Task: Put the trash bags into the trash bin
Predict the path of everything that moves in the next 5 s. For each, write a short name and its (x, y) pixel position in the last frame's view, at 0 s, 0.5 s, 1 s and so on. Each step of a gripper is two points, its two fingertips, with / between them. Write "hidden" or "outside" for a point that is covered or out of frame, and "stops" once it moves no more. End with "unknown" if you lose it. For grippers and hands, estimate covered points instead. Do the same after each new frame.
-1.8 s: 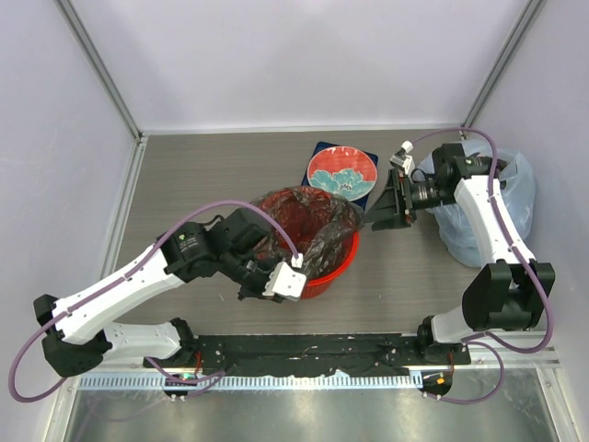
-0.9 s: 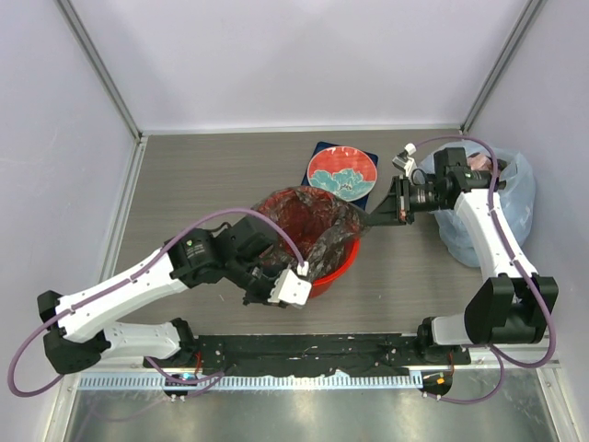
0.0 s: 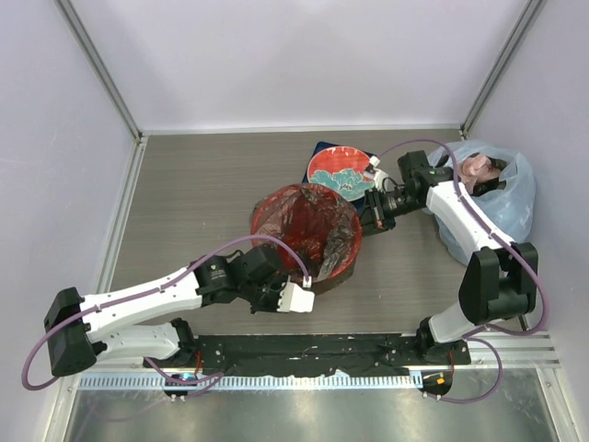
robot's left gripper: (283, 305)/(283, 305) (288, 284)/(283, 311) (239, 195)/(253, 199) (243, 226)/(249, 221) (229, 217)/(235, 211) (233, 234)/(239, 226) (242, 232)/(245, 226) (244, 231)/(244, 231) (237, 247)/(238, 247) (233, 254)/(233, 254) (228, 255)/(228, 255)
robot's right gripper: (353, 235)/(353, 235) (351, 235)/(351, 235) (349, 232)/(349, 232) (342, 236)/(342, 236) (342, 234)/(342, 234) (343, 236)/(343, 236) (342, 237)/(342, 237) (345, 238)/(345, 238) (354, 249)/(354, 249) (358, 250)/(358, 250) (361, 247)/(361, 247)

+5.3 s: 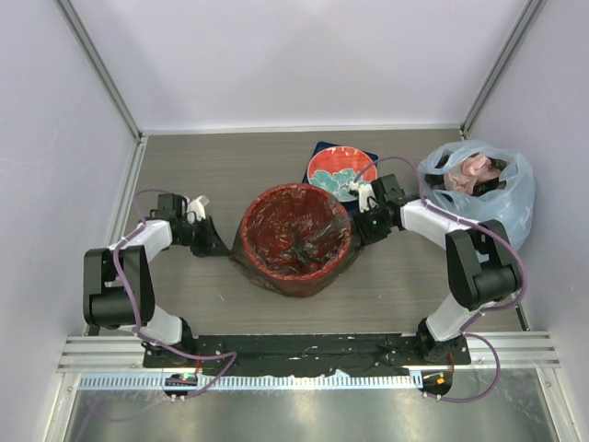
robot's left gripper: (227, 253)/(229, 252) (199, 223)/(216, 224) (226, 234)/(230, 260) (246, 247)/(247, 255) (242, 261)/(242, 261) (222, 234)/(237, 260) (194, 210)/(224, 220) (191, 214)/(220, 217) (188, 217)/(217, 219) (189, 218)/(217, 219) (188, 212)/(219, 210)
robot's right gripper: (358, 244)/(363, 242) (376, 233)/(395, 226) (365, 250)/(371, 225) (349, 246)/(350, 238) (352, 251)/(352, 250) (370, 253)/(381, 225) (336, 230)/(341, 204) (306, 249)/(306, 233) (308, 253)/(308, 252) (305, 255)/(305, 255) (300, 253)/(301, 251)

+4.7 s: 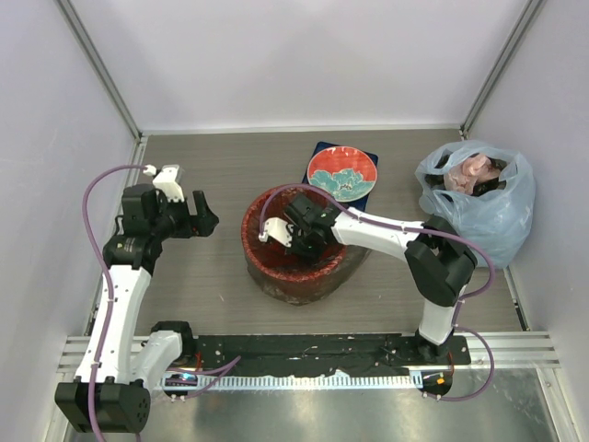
robot's left gripper: (189, 218)/(217, 218) (189, 208)/(219, 206) (232, 196)/(248, 210) (284, 237)/(287, 243) (273, 253)/(274, 256) (268, 271)/(268, 272) (269, 271)/(270, 271) (275, 258)/(275, 258) (287, 195)/(288, 196) (217, 156)/(230, 156) (199, 176)/(216, 173)
robot's right gripper: (305, 256)/(305, 256) (294, 243)/(295, 240) (289, 203)/(294, 195) (355, 144)/(367, 140) (367, 148)/(379, 146) (368, 148)/(380, 146) (365, 152)/(377, 149) (357, 158)/(366, 156) (348, 163)/(362, 157) (293, 240)/(305, 221) (305, 267)/(316, 254)

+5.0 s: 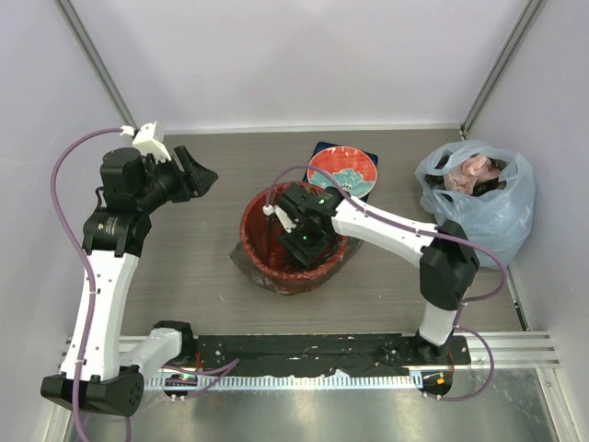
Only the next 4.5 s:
translucent black trash bag: (297, 239) (295, 238) (294, 238) (307, 252) (310, 254) (307, 252) (304, 248) stops
red trash bin: (294, 239) (292, 237) (294, 238) (308, 249) (311, 252) (308, 250) (305, 246) stops
robot's left gripper: (199, 176)/(216, 173) (196, 184)/(213, 179) (198, 185)/(215, 180) (205, 192)/(221, 187) (210, 193)/(225, 188) (212, 194)/(226, 189) (214, 198)/(228, 193) (214, 203)/(228, 198) (214, 199)/(228, 195) (205, 183)/(232, 182)
robot's right gripper: (305, 267)/(316, 255) (307, 282)/(320, 271) (314, 281)/(317, 267) (333, 279)/(325, 266) (327, 268)/(325, 253) (324, 276)/(328, 270) (324, 281)/(329, 275) (319, 279)/(319, 272) (317, 268)/(320, 259) (308, 230)/(320, 208)

